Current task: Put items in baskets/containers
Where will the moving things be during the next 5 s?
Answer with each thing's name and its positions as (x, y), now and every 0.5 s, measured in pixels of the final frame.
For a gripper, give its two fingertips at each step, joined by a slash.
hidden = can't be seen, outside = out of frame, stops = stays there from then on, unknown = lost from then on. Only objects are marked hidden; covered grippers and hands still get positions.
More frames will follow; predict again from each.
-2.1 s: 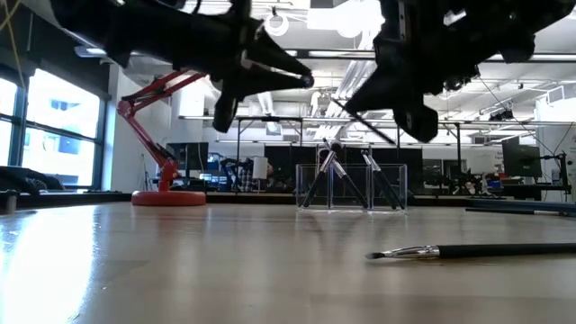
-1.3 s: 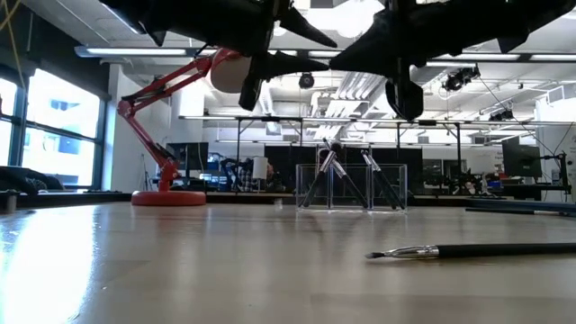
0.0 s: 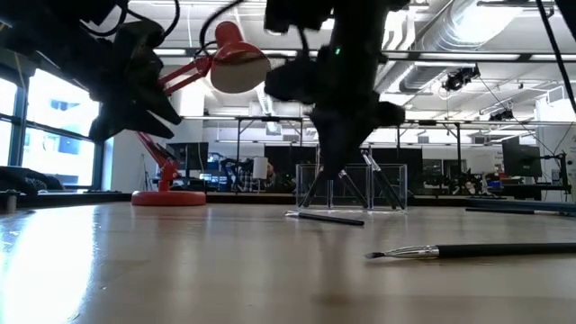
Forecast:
short black makeup brush: (325, 219) (325, 219) (325, 219) (322, 208) (317, 190) (312, 172) (316, 144) (326, 110) (350, 101) (368, 118) (382, 137)
robot's left gripper: (175, 134)/(182, 121) (172, 133)/(177, 120) (172, 133)/(177, 120) (172, 132)/(176, 120) (167, 139)/(172, 127) (168, 137)/(173, 125) (199, 96)/(204, 79) (204, 85)/(209, 67) (202, 91)/(207, 74) (204, 94)/(210, 79) (203, 95)/(210, 81)
robot's right gripper: (334, 176)/(334, 176) (318, 190)/(319, 190) (315, 195)/(329, 196) (334, 250)/(335, 250) (307, 212)/(308, 212) (306, 192)/(306, 192) (295, 108)/(295, 108) (326, 104)/(326, 104) (361, 105)/(361, 105) (387, 126)/(387, 126) (385, 142)/(385, 142)

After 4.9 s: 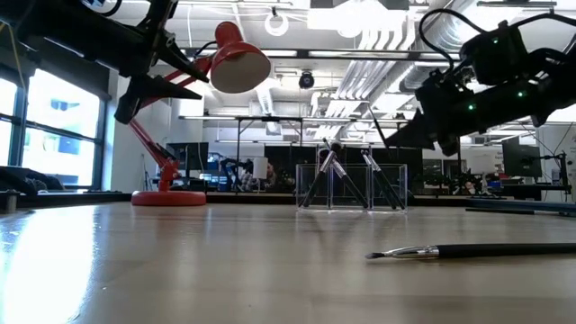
short black makeup brush: (382, 136) (383, 151) (377, 179) (376, 179) (376, 179) (376, 179) (376, 179) (376, 179) (376, 179) hidden hidden
long black makeup brush with tapered ferrule: (475, 251) (475, 251) (475, 251) (475, 251) (475, 251) (475, 251) (475, 251) (475, 251) (475, 251) (494, 252) (495, 252)
robot's left gripper: (203, 95)/(210, 81) (205, 91)/(212, 76) (207, 89)/(213, 74) (207, 87)/(213, 72) (208, 84)/(211, 69) (234, 53)/(234, 39) (313, 93)/(317, 83) (355, 156)/(360, 152) (375, 203)/(375, 203) (406, 260)/(406, 260) (389, 246)/(389, 246)
robot's right gripper: (385, 141)/(385, 141) (388, 151)/(389, 152) (379, 119)/(382, 124) (406, 115)/(407, 115) (424, 112)/(424, 112) (455, 84)/(455, 84) (517, 99)/(517, 99) (540, 85)/(539, 85) (521, 82)/(521, 82) (510, 79)/(510, 79) (511, 74)/(510, 75)

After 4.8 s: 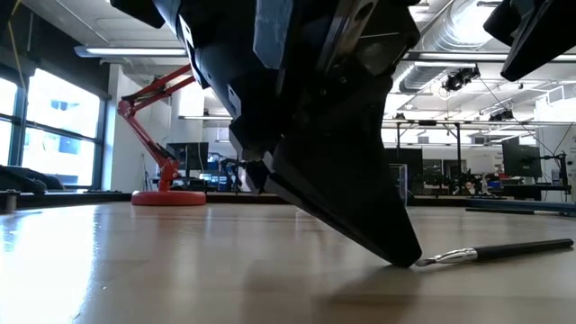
long black makeup brush with tapered ferrule: (495, 252) (495, 252) (495, 252) (499, 253) (500, 253) (498, 253) (500, 248) (502, 243) (502, 244) (506, 247) (513, 244)
robot's left gripper: (402, 281)/(402, 281) (418, 213)/(418, 213) (448, 223)/(448, 223) (425, 270)/(425, 270) (433, 264)/(433, 264) (442, 250)/(442, 250) (415, 260)/(415, 260) (412, 281)/(412, 281) (411, 285)/(411, 285) (411, 284)/(411, 284) (419, 256)/(426, 257)
robot's right gripper: (513, 76)/(512, 76) (511, 74)/(510, 75) (510, 69)/(509, 69) (511, 66)/(509, 67) (508, 56)/(506, 58) (508, 56)/(506, 58) (508, 56)/(505, 58) (571, 106)/(557, 111) (567, 216)/(506, 204) outside/(557, 259) outside

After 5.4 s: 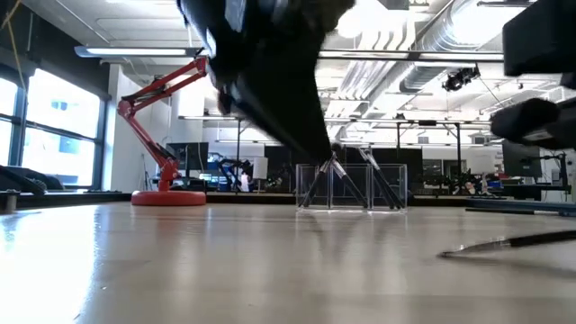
long black makeup brush with tapered ferrule: (520, 241) (441, 96) hidden hidden hidden hidden hidden hidden (351, 4) (337, 48) (323, 95)
robot's left gripper: (329, 164)/(335, 162) (184, 144)/(189, 141) (340, 13)/(342, 2) outside outside outside outside outside outside (353, 29)/(354, 28) (330, 85)/(331, 85)
robot's right gripper: outside (501, 121)/(500, 122) outside outside outside outside outside outside (356, 3)/(359, 19) (389, 48)/(391, 52) (415, 142)/(415, 142)

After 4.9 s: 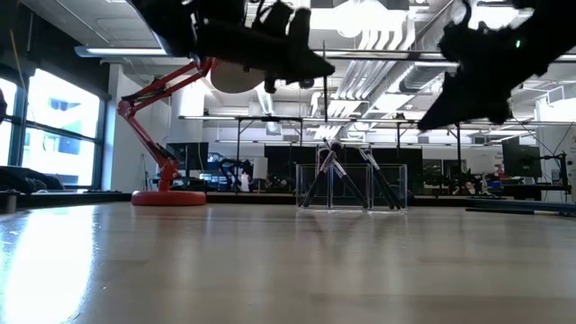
long black makeup brush with tapered ferrule: (325, 84) (315, 140) (305, 173) stops
robot's left gripper: (334, 69)/(334, 69) (321, 130)/(322, 129) (315, 144)/(326, 140) (339, 71)/(350, 67) (320, 122)/(321, 121) (294, 142)/(294, 142) (294, 140)/(294, 140) (294, 141)/(294, 141) (286, 148)/(286, 148) stops
robot's right gripper: (419, 127)/(419, 128) (416, 148)/(416, 148) (411, 148)/(411, 148) (408, 146)/(408, 146) (387, 114)/(387, 114) (518, 133)/(518, 133) outside outside outside outside (460, 236)/(460, 236)

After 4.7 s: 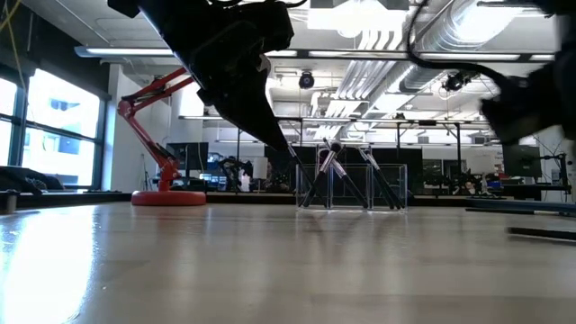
black flat-tipped makeup brush: (569, 236) (420, 226) (394, 223) (390, 223) (390, 223) (390, 223) (390, 223) (388, 221) stops
robot's left gripper: (285, 148)/(285, 148) (282, 150)/(282, 150) (273, 157)/(273, 157) (275, 156)/(275, 156) (287, 153)/(287, 153) (298, 149)/(298, 149) (298, 149)/(298, 149) (298, 149)/(298, 149) (313, 137)/(313, 137) (316, 157)/(308, 158) (343, 187)/(331, 193)
robot's right gripper: outside (412, 221)/(412, 221) (383, 207)/(383, 207) (406, 170)/(406, 170) (443, 164)/(443, 164) (443, 204)/(443, 204) (448, 212)/(448, 212) (449, 235)/(449, 235) (450, 237)/(450, 237) (453, 239)/(453, 239) (441, 237)/(441, 237)

